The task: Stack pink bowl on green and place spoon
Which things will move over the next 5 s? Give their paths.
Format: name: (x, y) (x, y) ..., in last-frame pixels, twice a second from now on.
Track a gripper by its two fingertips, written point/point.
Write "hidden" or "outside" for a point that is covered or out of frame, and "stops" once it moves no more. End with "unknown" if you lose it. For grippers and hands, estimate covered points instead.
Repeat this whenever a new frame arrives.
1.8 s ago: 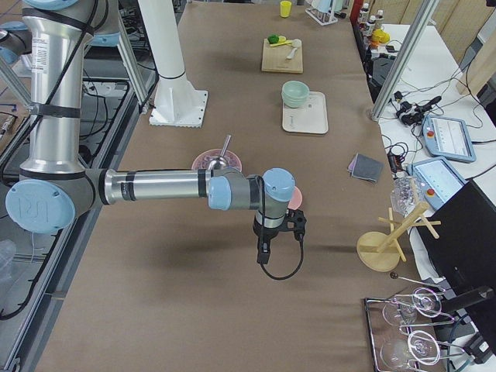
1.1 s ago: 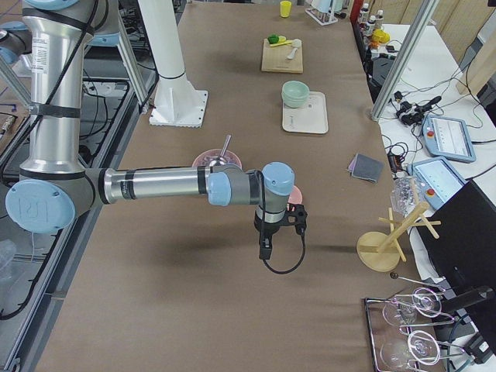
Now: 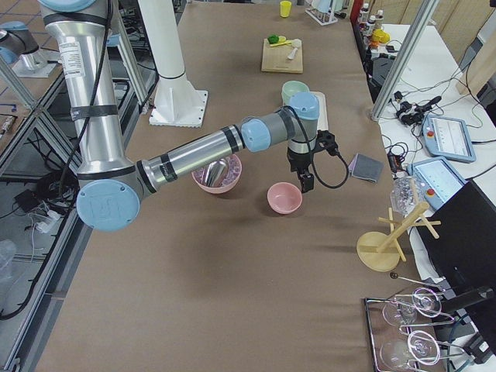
small pink bowl: (284, 198) (284, 198) (284, 198) (284, 198) (285, 195) (287, 190) (298, 150) (304, 118) (300, 103) (296, 88) (296, 87)
robot's left gripper: outside outside outside/(302, 4) outside/(301, 4) outside/(301, 5) outside/(300, 5) (308, 1)/(300, 8) (308, 4)/(299, 11) stops
robot's right gripper: (294, 173)/(304, 192) (290, 179)/(300, 199) (291, 196)/(298, 216) (285, 205)/(287, 224) (284, 212)/(284, 214) (288, 204)/(288, 205) (301, 164)/(301, 164) (301, 117)/(300, 118) (299, 94)/(299, 95) (291, 96)/(291, 97) (290, 98)/(290, 99)

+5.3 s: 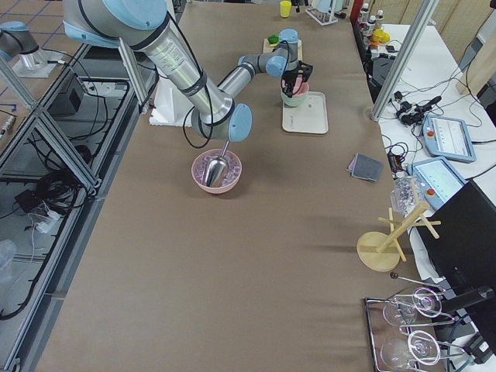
robot's left gripper: (307, 7)/(299, 13) (307, 8)/(299, 14) (305, 19)/(298, 24) (302, 30)/(293, 36) (299, 32)/(296, 38) (294, 40)/(300, 43) (293, 47)/(301, 49) (290, 48)/(299, 51) (291, 50)/(298, 53) (292, 52)/(297, 54) (294, 53)/(296, 54)
robot's right gripper: (290, 98)/(290, 98) (298, 93)/(295, 99) (305, 106)/(303, 121) (311, 124)/(312, 140) (318, 135)/(320, 152) (319, 147)/(321, 165) (320, 174)/(324, 195) (312, 216)/(315, 241) (304, 231)/(307, 258) (302, 232)/(305, 260) (301, 234)/(304, 261)

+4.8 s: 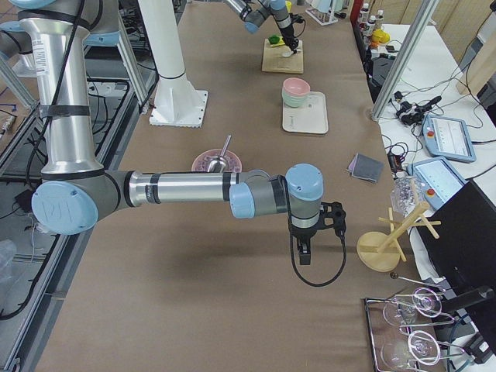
white spoon: (290, 53) (297, 52) (303, 55) (309, 66) (309, 74) (306, 80) (304, 86) stops
robot's left gripper: (293, 53)/(296, 54) (296, 52)/(298, 53) (309, 53)/(311, 53) (316, 59)/(318, 59) (310, 80)/(311, 81) (305, 85)/(307, 86) (303, 83)/(307, 86) (296, 68)/(301, 77) (298, 43)/(297, 53) (298, 21)/(292, 30) (286, 8)/(282, 16)
robot's right gripper: (301, 233)/(304, 261) (300, 235)/(302, 262) (289, 250)/(289, 279) (270, 266)/(266, 296) (266, 267)/(262, 297) (266, 267)/(262, 297) (266, 267)/(262, 297) (269, 265)/(265, 295) (274, 252)/(275, 280) (274, 248)/(277, 275) (274, 248)/(276, 275)

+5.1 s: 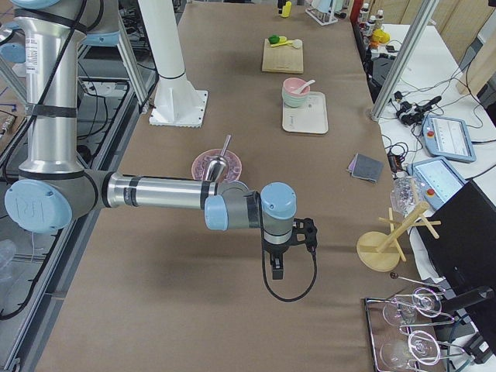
robot's left gripper: (284, 7)/(280, 15) (280, 3)/(275, 9) outside/(273, 4) outside/(274, 1) stops
robot's right gripper: (274, 247)/(277, 275) (275, 247)/(277, 274) (275, 247)/(278, 274) (275, 246)/(278, 273) (274, 246)/(277, 273) (272, 247)/(275, 274) (270, 249)/(273, 276) (274, 237)/(275, 264) (269, 239)/(269, 266) (268, 238)/(268, 265) (263, 239)/(262, 266)

